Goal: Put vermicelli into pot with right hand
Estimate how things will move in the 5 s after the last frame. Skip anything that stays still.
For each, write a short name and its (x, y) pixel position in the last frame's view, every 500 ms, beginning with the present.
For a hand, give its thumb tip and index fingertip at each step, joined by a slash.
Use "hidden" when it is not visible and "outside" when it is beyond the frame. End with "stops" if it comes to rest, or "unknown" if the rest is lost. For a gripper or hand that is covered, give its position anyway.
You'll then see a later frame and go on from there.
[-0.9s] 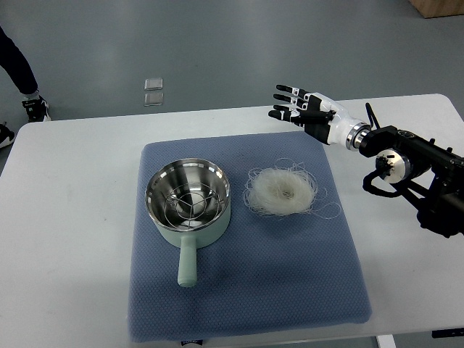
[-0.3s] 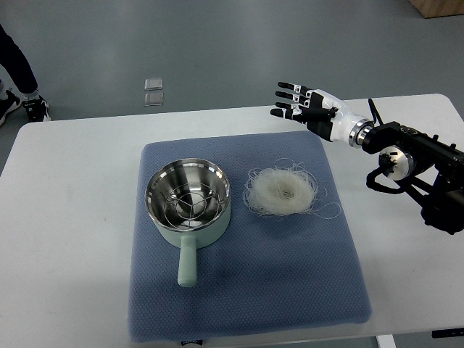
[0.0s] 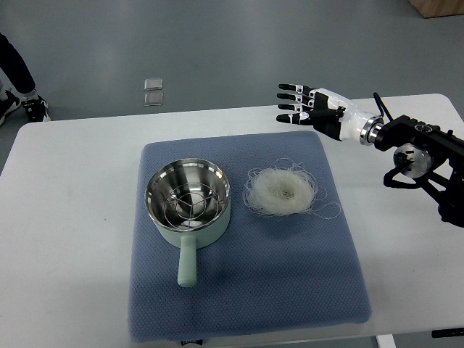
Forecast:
white vermicelli bundle: (281, 191) (281, 191) (281, 191) (281, 191) (281, 191) (279, 191) (277, 182) (243, 152) (199, 148) (183, 185) (180, 195)
white and black robot hand: (299, 121)/(279, 86) (300, 138)/(281, 93) (307, 180)/(273, 135) (304, 189)/(268, 146) (290, 208)/(260, 165) (281, 209)/(255, 168) (272, 189)/(256, 160) (238, 153)/(224, 126) (194, 146)/(178, 118) (186, 188)/(153, 145) (205, 186)/(166, 135)

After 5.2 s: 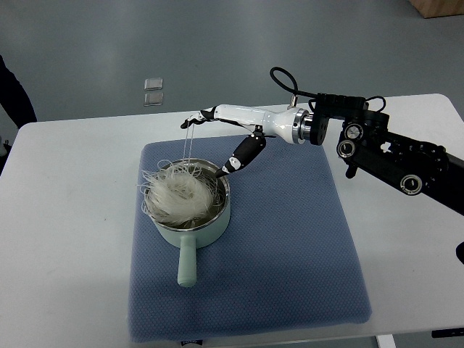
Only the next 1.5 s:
white and black robot hand: (216, 175)/(181, 126) (240, 191)/(197, 143) (252, 169)/(216, 121) (268, 126)/(255, 83)

